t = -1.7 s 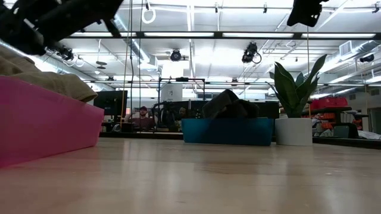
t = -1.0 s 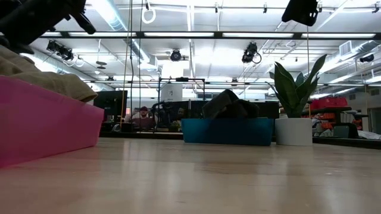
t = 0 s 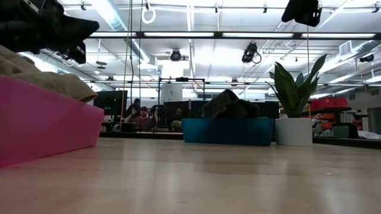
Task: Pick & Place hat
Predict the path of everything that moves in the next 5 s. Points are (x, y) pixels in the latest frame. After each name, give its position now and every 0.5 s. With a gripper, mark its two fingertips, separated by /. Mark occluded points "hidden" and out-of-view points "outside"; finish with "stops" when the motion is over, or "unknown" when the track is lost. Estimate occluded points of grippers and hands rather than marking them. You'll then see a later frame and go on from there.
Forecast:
robot's left gripper: (98, 22)/(98, 22) (95, 49)/(94, 49) stops
robot's right gripper: (284, 21)/(284, 22) (285, 22)/(285, 23) (290, 27)/(290, 28) (294, 21)/(294, 21) outside/(312, 0) outside outside (312, 29)/(312, 29) (308, 52)/(308, 52) stops

